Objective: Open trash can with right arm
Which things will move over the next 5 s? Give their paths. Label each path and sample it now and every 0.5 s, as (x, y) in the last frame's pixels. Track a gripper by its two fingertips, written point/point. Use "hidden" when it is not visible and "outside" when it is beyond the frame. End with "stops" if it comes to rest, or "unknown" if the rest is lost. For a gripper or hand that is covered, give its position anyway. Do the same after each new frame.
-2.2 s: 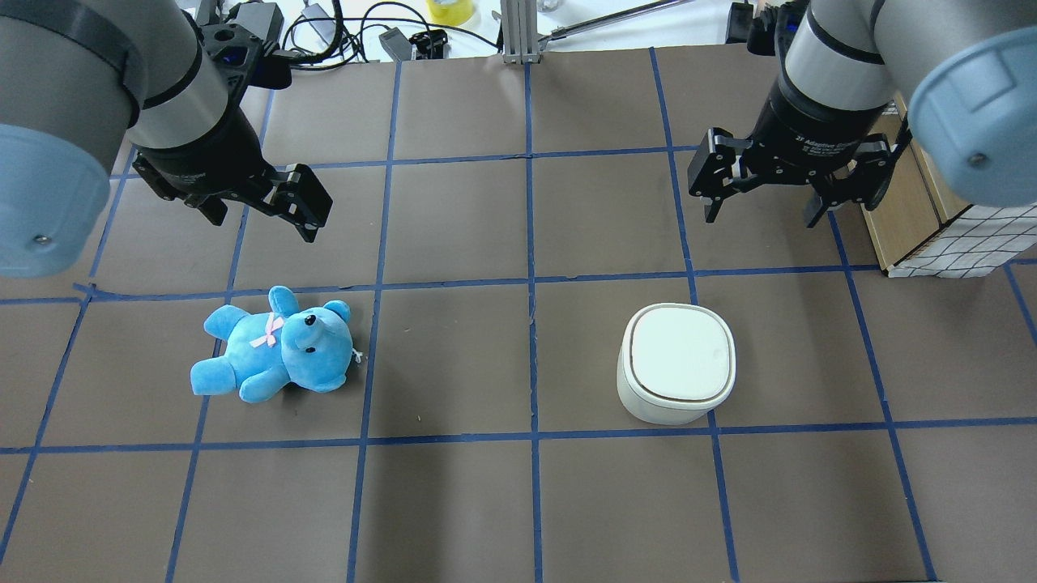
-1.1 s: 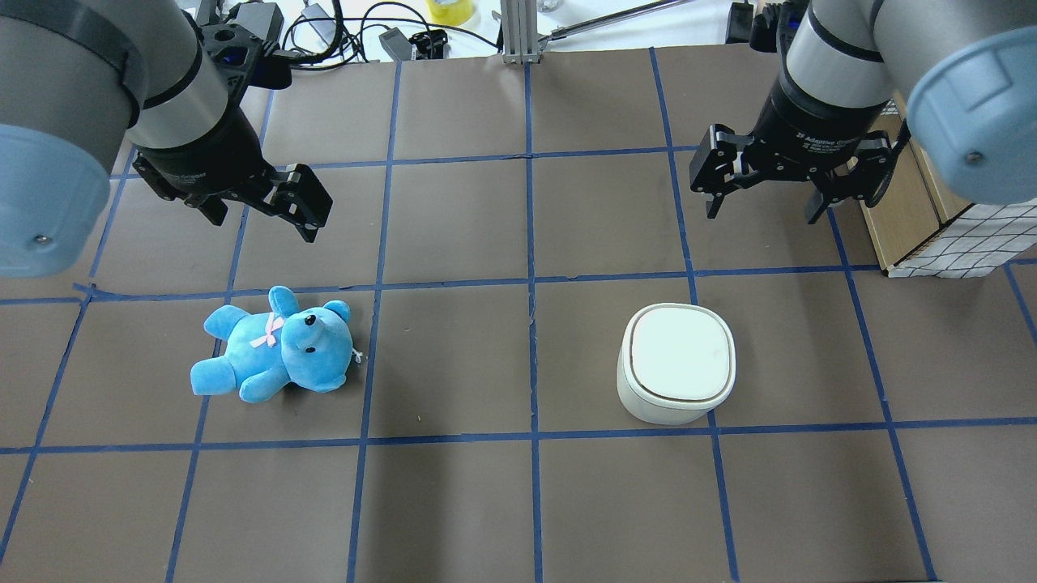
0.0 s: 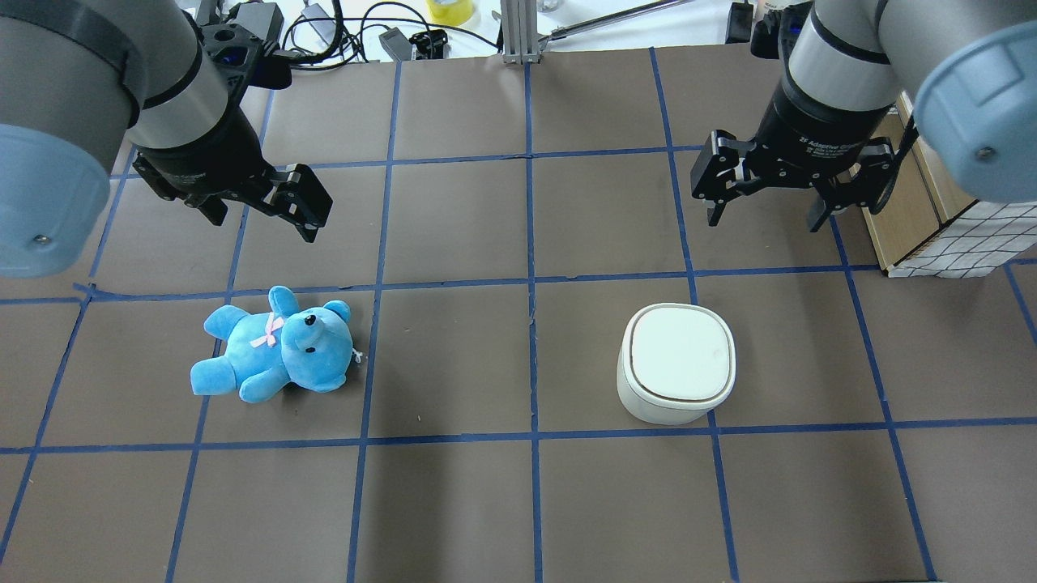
right gripper: (713, 223)/(813, 230) (715, 227)/(817, 233) (715, 228)/(818, 235) (715, 227)/(818, 235) (722, 232)/(802, 239) (733, 250)/(774, 253) (739, 275)/(747, 275) (728, 304)/(736, 304) (721, 325)/(729, 325) (718, 344)/(725, 344) (715, 356)/(722, 356)

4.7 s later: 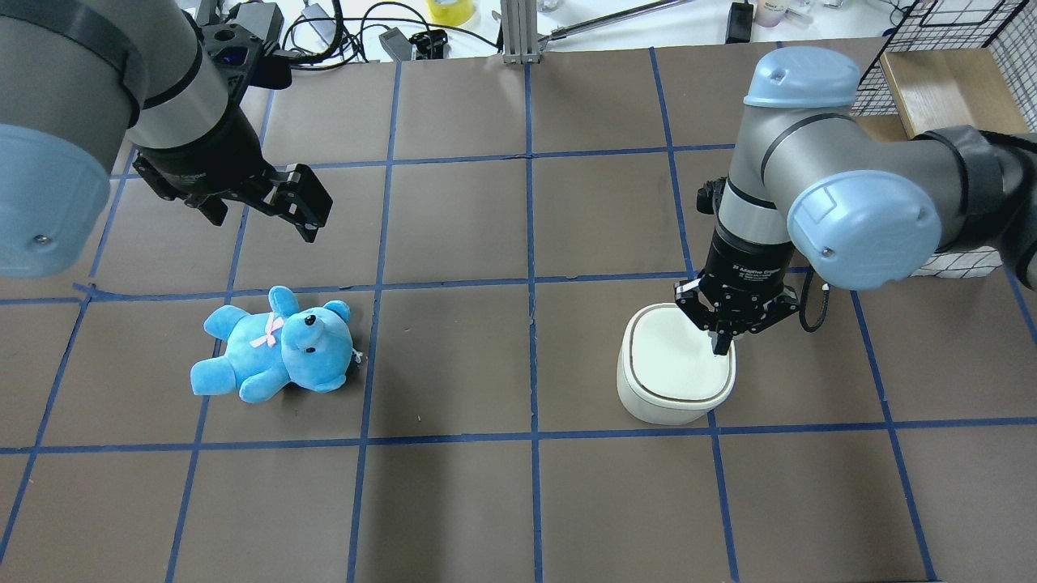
right gripper: (716, 353)/(723, 353) (714, 358)/(721, 358) (713, 360)/(720, 360) (713, 361)/(719, 361) (713, 356)/(719, 356) (707, 300)/(729, 304) (707, 209)/(798, 215) (713, 195)/(818, 203) (712, 210)/(818, 217) (716, 222)/(821, 228) (719, 227)/(825, 233)

